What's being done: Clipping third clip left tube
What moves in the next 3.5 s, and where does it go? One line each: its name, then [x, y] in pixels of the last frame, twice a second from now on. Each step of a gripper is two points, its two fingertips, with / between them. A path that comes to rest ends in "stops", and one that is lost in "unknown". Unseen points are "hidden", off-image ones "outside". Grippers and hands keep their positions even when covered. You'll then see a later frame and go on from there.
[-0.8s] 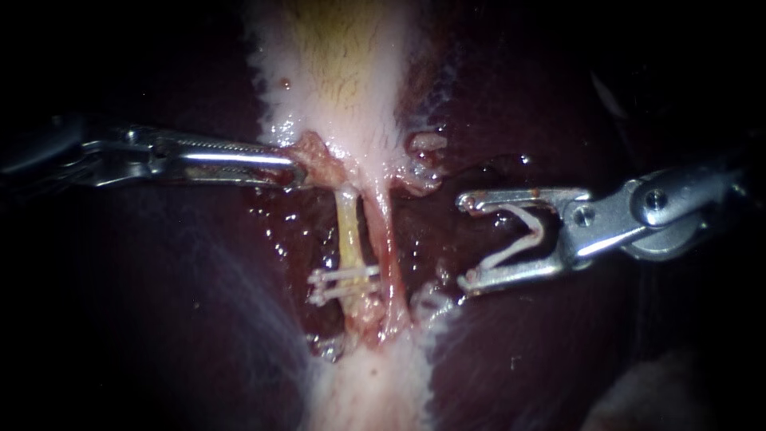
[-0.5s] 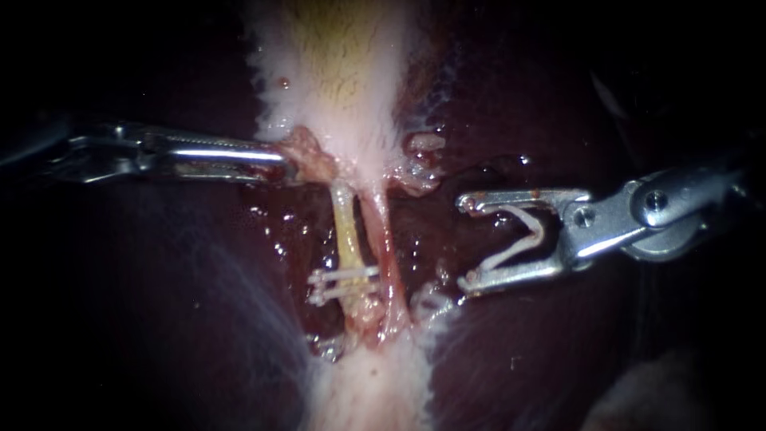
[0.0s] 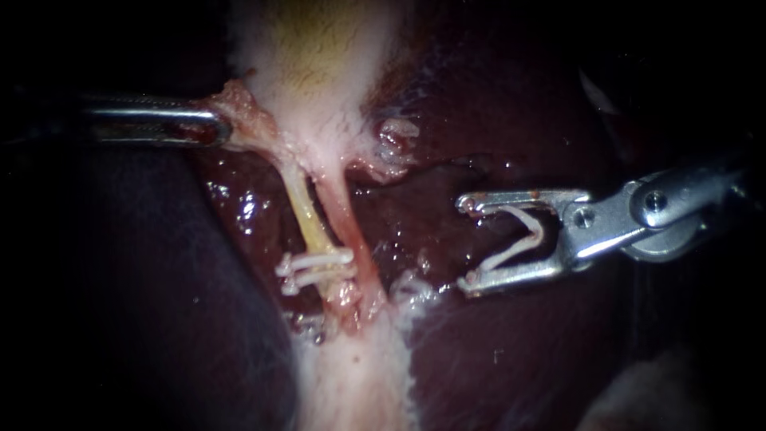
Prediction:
white surgical clip: [509, 238] [450, 254] [408, 239] [365, 225] [332, 223] [304, 229] [298, 224] [287, 219]
left gripper: [227, 121]/[225, 139] [230, 129]/[227, 146] [230, 133]/[227, 150] [231, 136]/[227, 153] stops
right gripper: [458, 204]/[460, 285] [400, 223]/[395, 299] [362, 210]/[354, 282] [325, 198]/[312, 264] [298, 197]/[280, 261] [279, 204]/[255, 267] [254, 202]/[238, 262] [244, 201]/[227, 248]

